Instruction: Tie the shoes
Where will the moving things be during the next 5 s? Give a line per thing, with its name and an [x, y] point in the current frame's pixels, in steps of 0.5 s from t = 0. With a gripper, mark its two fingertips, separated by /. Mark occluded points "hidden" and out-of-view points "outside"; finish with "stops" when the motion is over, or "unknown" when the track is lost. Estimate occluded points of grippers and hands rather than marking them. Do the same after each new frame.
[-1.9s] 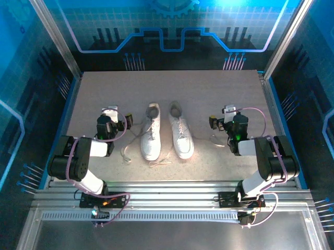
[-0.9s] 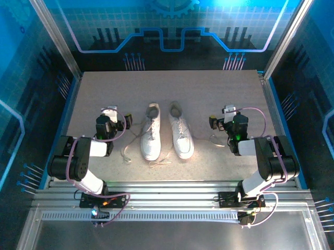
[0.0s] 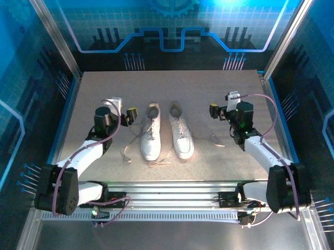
white shoelace: [184, 139] [184, 139] [187, 139] [187, 139] [186, 139] [188, 137] [191, 136] [195, 135] [198, 132] [197, 135] [192, 137]
robot's left gripper: [121, 107]/[134, 109] [170, 140]/[172, 141] [183, 140]/[186, 142] [169, 148]/[176, 153] [168, 152]/[168, 153] [163, 137]/[163, 138] [182, 129]/[182, 129] [199, 129]/[199, 129] [216, 120]/[216, 120] [202, 137]/[203, 137] [176, 117]/[184, 117]
robot's right gripper: [213, 104]/[230, 102] [195, 129]/[202, 129] [198, 143]/[202, 143] [204, 147]/[210, 148] [198, 153]/[202, 153] [206, 133]/[216, 134] [211, 140]/[221, 140] [221, 135]/[221, 135] [226, 133]/[226, 133] [227, 129]/[227, 129] [201, 134]/[201, 134]

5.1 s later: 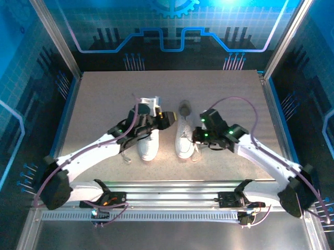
white shoelace: [191, 136] [186, 136] stops
robot's left gripper: [166, 115]/[175, 115] [144, 130]/[153, 130] [144, 138]/[152, 141] [131, 137]/[139, 135] [126, 138]/[133, 135] [124, 137]/[131, 134] [141, 130]/[145, 129] [156, 133]/[159, 128] [164, 132]/[167, 125] [166, 123]/[166, 122] [171, 122]/[171, 122]
robot's right gripper: [195, 136]/[195, 136] [168, 129]/[174, 130] [174, 129]/[179, 128] [165, 145]/[165, 138] [164, 143]/[163, 134] [168, 142]/[168, 142] [168, 128]/[168, 128] [172, 129]/[172, 129] [171, 128]/[171, 128] [171, 130]/[171, 130] [182, 130]/[186, 127]

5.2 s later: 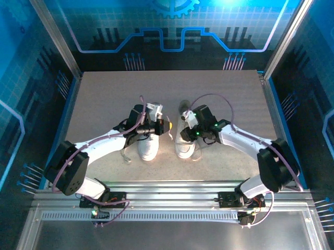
robot's left gripper: [171, 125]/[171, 125] [172, 125]/[172, 125] [172, 127]/[172, 127] [172, 128]/[172, 128] [172, 128]/[172, 128] [172, 129]/[172, 129] [172, 129]/[172, 129] [178, 129]/[179, 129] [182, 130]/[182, 130] [184, 128]/[184, 128] [185, 128]/[185, 128]
robot's right gripper: [182, 134]/[186, 132] [188, 132]/[191, 130] [189, 131]/[192, 129] [190, 125]/[190, 125] [189, 127]/[191, 125] [189, 128]/[193, 125] [190, 127]/[190, 127] [190, 125]/[190, 125] [190, 122]/[190, 122] [187, 125]/[187, 125] [185, 126]/[190, 124]

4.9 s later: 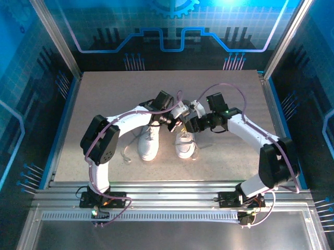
white shoelace: [189, 136] [189, 136] [189, 136] [189, 136] [189, 135] [189, 134] [187, 134] [186, 133] [185, 132] [182, 127] [177, 118]
robot's left gripper: [185, 128]/[185, 128] [185, 127]/[185, 128] [184, 127]/[185, 127] [184, 127]/[185, 127] [172, 123]/[176, 129] [190, 120]/[191, 121] [173, 105]/[173, 105] [168, 105]/[168, 106] [165, 104]/[165, 104] [151, 99]/[151, 99] [115, 96]/[115, 96]
robot's right gripper: [185, 127]/[189, 125] [189, 121]/[194, 120] [186, 119]/[191, 119] [186, 120]/[186, 120] [189, 108]/[189, 108] [189, 106]/[189, 106] [199, 142]/[208, 140] [197, 155]/[206, 153] [200, 153]/[200, 153] [207, 137]/[207, 137] [224, 119]/[224, 119]

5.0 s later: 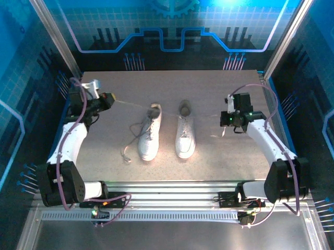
white shoelace: [177, 118] [179, 119] [182, 121] [183, 124] [183, 128] [181, 131] [181, 133] [181, 132] [182, 132] [184, 131] [185, 133]
robot's left gripper: [114, 96]/[114, 96] [107, 107]/[107, 107] [107, 113]/[107, 112] [106, 125]/[106, 124] [138, 138]/[138, 138] [139, 133]/[148, 138] [165, 112]/[171, 122] [165, 118]/[165, 118] [176, 115]/[176, 115] [180, 115]/[180, 115] [175, 109]/[177, 114]
robot's right gripper: [224, 119]/[224, 119] [231, 116]/[231, 116] [241, 121]/[241, 121] [236, 121]/[236, 121] [221, 126]/[221, 126] [214, 128]/[222, 126] [211, 134]/[219, 133] [210, 134]/[218, 133] [194, 124]/[201, 121] [177, 120]/[183, 113] [178, 113]/[178, 113]

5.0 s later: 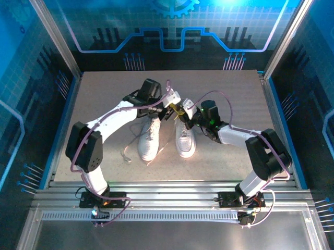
white shoelace: [185, 133] [185, 133] [185, 133] [185, 133] [184, 131] [184, 130] [186, 130] [188, 129] [189, 126] [187, 123] [183, 122]
robot's left gripper: [175, 109]/[178, 114] [171, 114]/[174, 120] [175, 117]/[178, 122] [173, 119]/[174, 119] [177, 108]/[177, 108] [179, 108]/[179, 108] [179, 108]/[179, 108] [184, 105]/[184, 105] [185, 106]/[185, 106] [184, 111]/[184, 111] [183, 115]/[183, 115]
robot's right gripper: [178, 113]/[178, 113] [178, 113]/[178, 113] [178, 113]/[178, 113] [179, 113]/[179, 113] [181, 119]/[187, 113] [213, 133]/[223, 132] [217, 141]/[227, 140] [226, 136]/[236, 137] [229, 129]/[229, 129] [211, 90]/[211, 90] [167, 101]/[167, 101]

